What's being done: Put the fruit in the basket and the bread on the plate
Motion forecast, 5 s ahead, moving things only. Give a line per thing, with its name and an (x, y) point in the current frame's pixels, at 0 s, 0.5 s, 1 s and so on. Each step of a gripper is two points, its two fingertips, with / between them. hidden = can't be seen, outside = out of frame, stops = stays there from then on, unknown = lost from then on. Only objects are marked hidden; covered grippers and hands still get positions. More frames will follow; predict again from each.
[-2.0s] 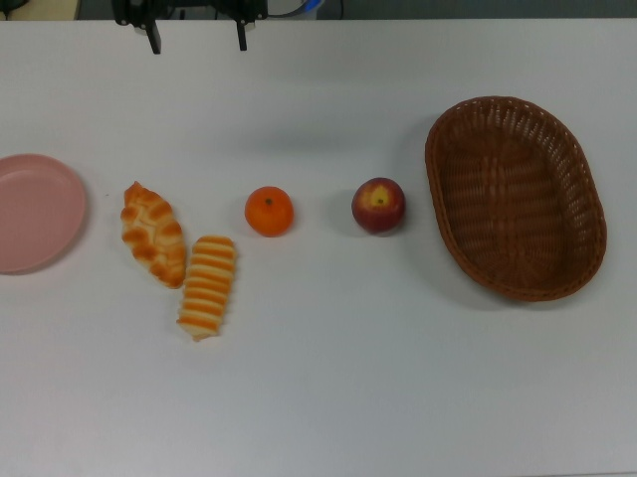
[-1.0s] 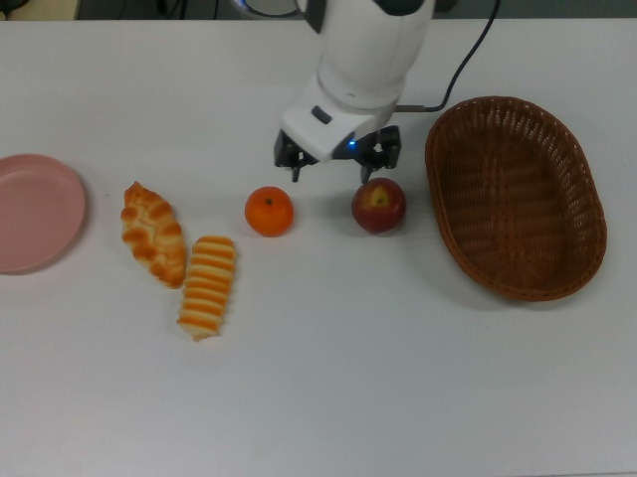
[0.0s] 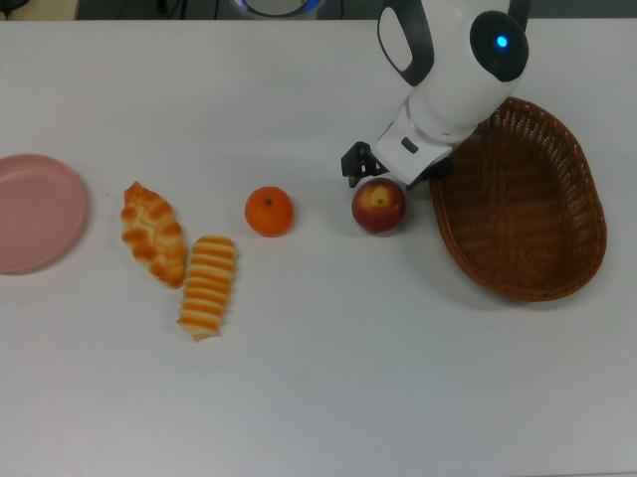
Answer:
red apple: (378, 206) (380, 207) (373, 213) (401, 192) (482, 125) (475, 157) (482, 152) stops
striped rectangular bread: (207, 287) (207, 287) (207, 287) (207, 287) (207, 287) (207, 287) (207, 287) (207, 287) (209, 289) (220, 299) (219, 299)
gripper: (357, 183)/(410, 185) (355, 195)/(407, 197) (352, 205)/(400, 207) (367, 182)/(421, 186) (454, 119)/(505, 116) (433, 134)/(490, 138) (254, 177)/(315, 197) (176, 226)/(231, 251) (155, 241)/(208, 267) (168, 249)/(221, 275) (189, 252)/(243, 277)

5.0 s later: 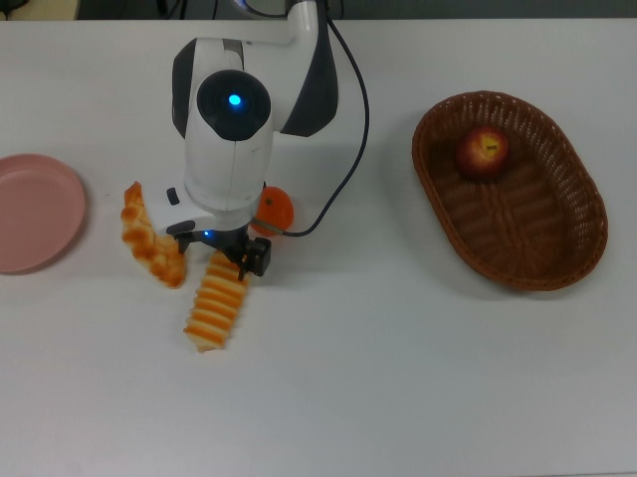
striped rectangular bread: (219, 299) (223, 300) (194, 312) (101, 273) (32, 232) (27, 218) (39, 221) stops
gripper: (189, 252)/(243, 277) (205, 263)/(257, 286) (211, 281)/(238, 294) (121, 250)/(136, 260) (52, 195)/(67, 204) (37, 180)/(64, 197) (16, 166)/(68, 199) (114, 164)/(177, 182) (218, 181)/(278, 189) (258, 193)/(314, 200) (242, 204)/(298, 213)

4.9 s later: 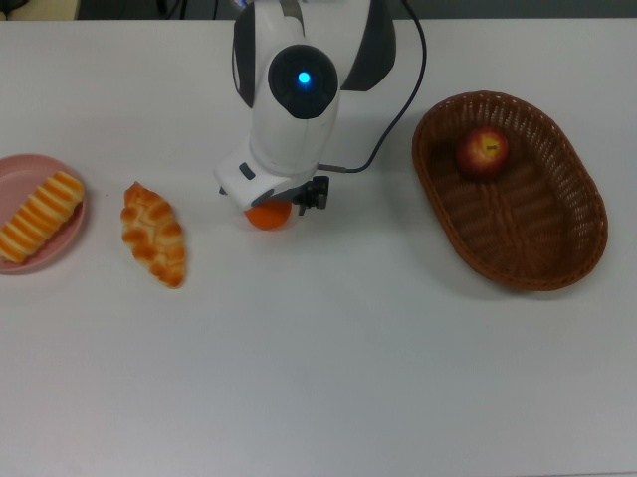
orange: (268, 206) (266, 205) (287, 203) (375, 190) (453, 176) (486, 193) (532, 203) (544, 199) stops
gripper: (246, 203)/(302, 212) (242, 211)/(289, 218) (254, 212)/(300, 221) (362, 194)/(409, 204) (430, 180)/(479, 190) (456, 171)/(513, 181) (342, 192)/(402, 205) (143, 194)/(206, 182) (130, 209)/(189, 193) (125, 226)/(182, 212) (134, 232)/(171, 226)

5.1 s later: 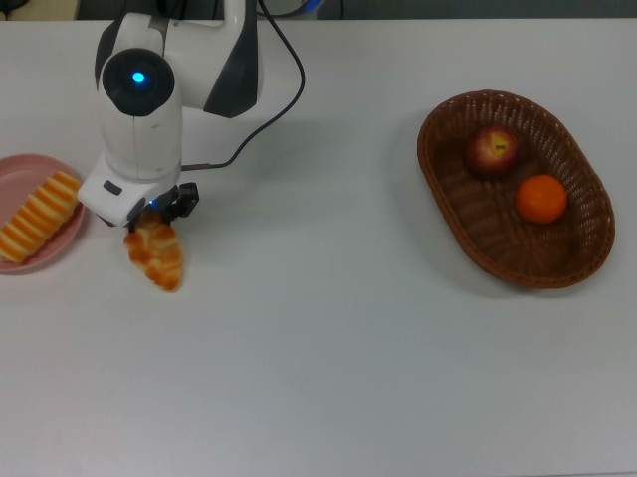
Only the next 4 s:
braided oval bread: (152, 237) (115, 219) (48, 174) (14, 168) (13, 183) stops
gripper: (135, 232)/(168, 228) (132, 222)/(149, 223) (33, 155)/(48, 162) (3, 157)/(14, 166) (2, 179)/(22, 197) outside/(22, 201) (29, 155)/(80, 189) (144, 94)/(212, 112) (152, 60)/(225, 70)

